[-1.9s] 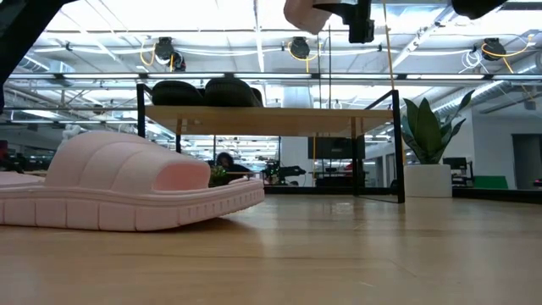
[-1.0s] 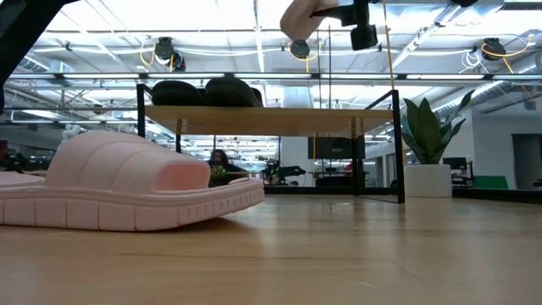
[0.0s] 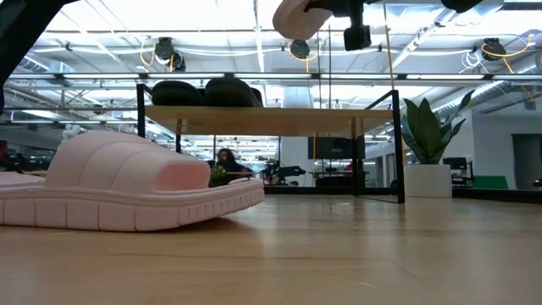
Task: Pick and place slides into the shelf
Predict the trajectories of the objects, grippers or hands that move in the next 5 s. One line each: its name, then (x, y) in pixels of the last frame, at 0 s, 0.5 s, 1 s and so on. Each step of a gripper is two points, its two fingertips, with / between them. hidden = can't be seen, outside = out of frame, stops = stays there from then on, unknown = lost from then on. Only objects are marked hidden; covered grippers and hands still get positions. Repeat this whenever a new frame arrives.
pink slide sandal: (302, 10) (302, 7) (303, 2) (301, 0) (302, 0) (303, 0) (301, 0) (298, 0) (296, 0) (298, 0) (305, 0)
robot's right gripper: (306, 0)/(307, 5) outside outside outside outside outside outside outside outside outside outside

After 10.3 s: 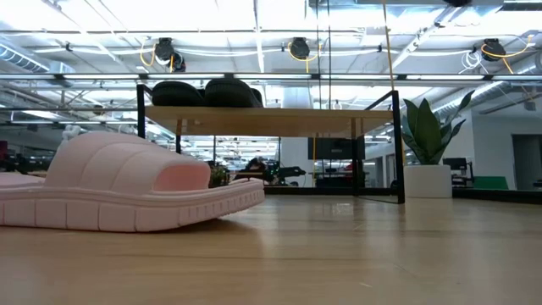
pink slide sandal: hidden hidden hidden (299, 24) (305, 61) (312, 77) (309, 84) (304, 87) stops
robot's left gripper: outside outside outside (280, 16)/(281, 15) (289, 51)/(290, 50) (307, 70)/(308, 69) (301, 78)/(302, 77) (296, 84)/(298, 82) (294, 85)/(297, 83) (292, 87)/(299, 80) (291, 86)/(307, 72)

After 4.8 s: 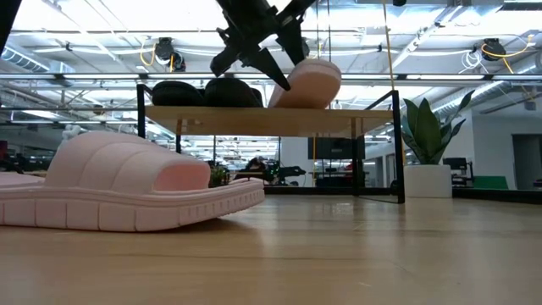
robot's left gripper: (291, 87)/(305, 75) (294, 81)/(311, 66) (313, 51)/(327, 33) (320, 30)/(334, 9) (290, 8)/outside (251, 2)/outside outside outside outside outside outside
robot's right gripper: outside outside outside outside outside (365, 29)/(365, 39) (351, 51)/(351, 61) (346, 51)/(347, 60) (347, 31)/(348, 38) (348, 81)/(349, 84) (358, 82)/(359, 83)

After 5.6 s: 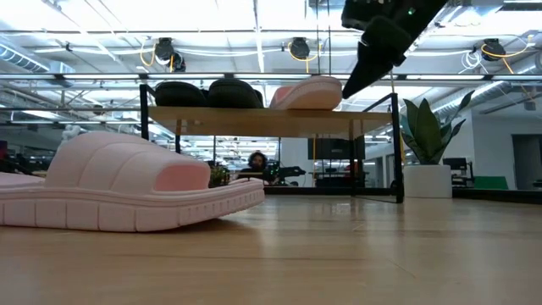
pink slide sandal: (307, 94) (305, 94) (304, 93) (302, 93) (302, 93) (297, 93) (296, 93) (295, 93) stops
robot's right gripper: (345, 93)/(346, 94) (339, 88)/(339, 89) (334, 87)/(334, 88) (340, 93)/(340, 94) (335, 88)/(336, 90) (328, 93)/(329, 95) (331, 96)/(331, 97) (332, 102)/(333, 102) (325, 105)/(327, 105) (317, 108)/(319, 109) (320, 108)/(322, 108)

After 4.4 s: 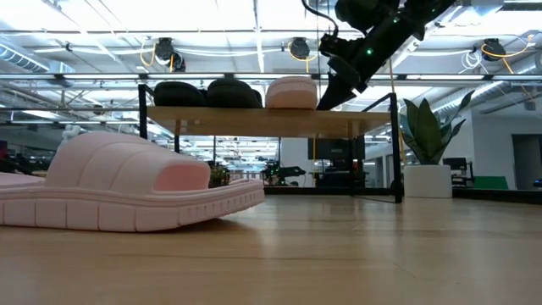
pink slide sandal: (114, 186) (114, 186) (114, 186) (114, 186) (114, 186) (114, 186) (114, 186) (116, 186) (141, 190) (187, 197) (190, 197)
robot's left gripper: outside outside outside (45, 20)/outside (89, 49)/(133, 25) (133, 87)/(174, 69) (125, 113)/(171, 95) (96, 116)/(138, 105) (131, 158)/(174, 140) (254, 96)/(254, 96) (254, 29)/(261, 20)
robot's right gripper: (317, 110)/(319, 110) (317, 109)/(319, 109) (334, 30)/(335, 33) outside outside outside outside outside outside outside outside

